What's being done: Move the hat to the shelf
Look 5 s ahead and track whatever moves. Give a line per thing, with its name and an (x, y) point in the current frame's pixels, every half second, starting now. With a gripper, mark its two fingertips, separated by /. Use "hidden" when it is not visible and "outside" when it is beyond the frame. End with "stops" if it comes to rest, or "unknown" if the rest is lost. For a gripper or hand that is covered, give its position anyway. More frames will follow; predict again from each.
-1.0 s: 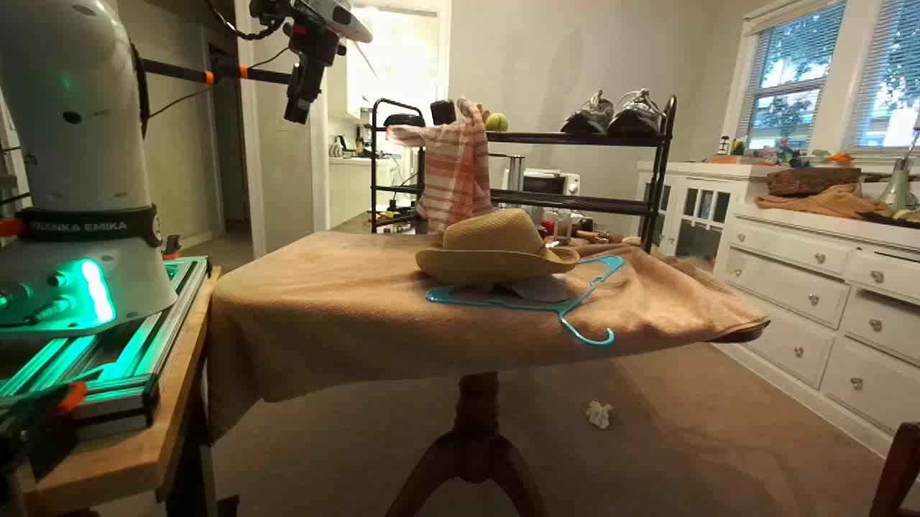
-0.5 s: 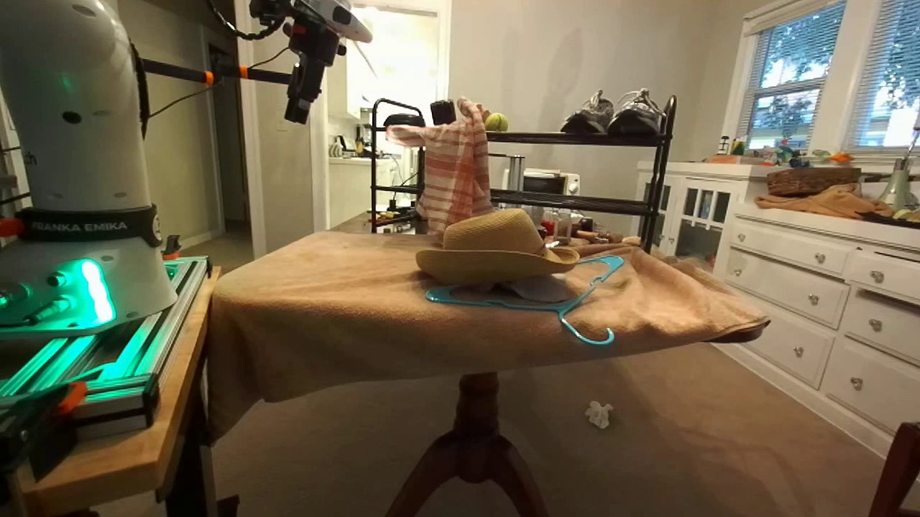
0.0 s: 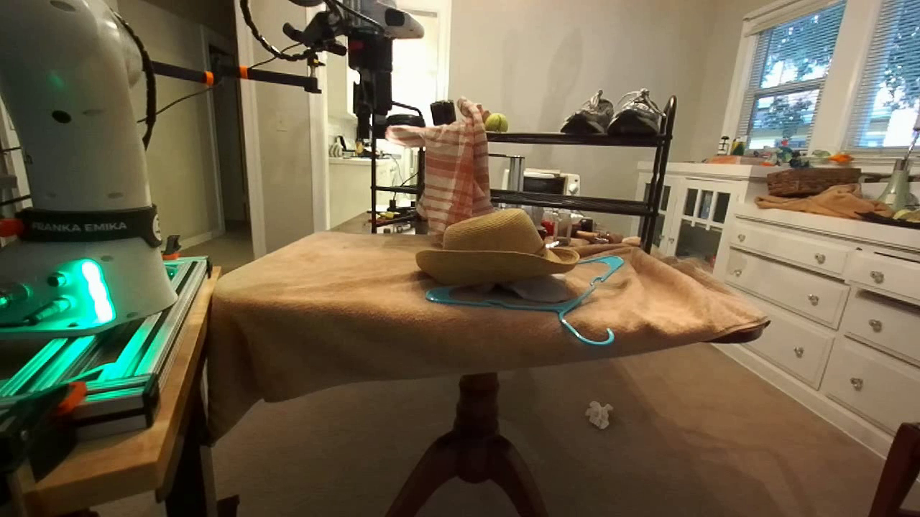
straw hat: (496, 248) (496, 248) (496, 248) (496, 248) (496, 248) (496, 248) (500, 245) (510, 212) (504, 153) (478, 101) (453, 50)
gripper: (378, 139)/(364, 140) (438, 167)/(419, 162) (480, 196)/(457, 188) (489, 209)/(466, 199) (498, 212)/(475, 201) (499, 229)/(486, 222) (495, 228)/(493, 227) (503, 190)/(501, 189) (495, 113)/(493, 112) (466, 48)/(464, 48) (438, 14)/(436, 13)

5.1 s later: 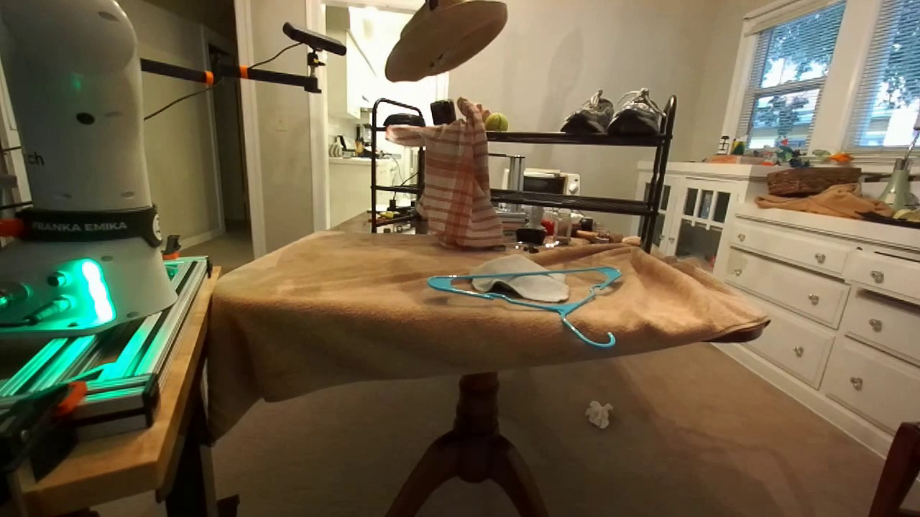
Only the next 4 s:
straw hat: (446, 36) (443, 45) (439, 54) (437, 66) (438, 80) (436, 90) (435, 96) stops
gripper: (433, 9)/(431, 8) (428, 9)/(426, 7) (429, 34)/(427, 32) (432, 43)/(430, 41) (431, 60)/(430, 58) (437, 70)/(432, 62) (453, 58)/(432, 43) (461, 41)/(432, 37) (477, 13)/(444, 28)

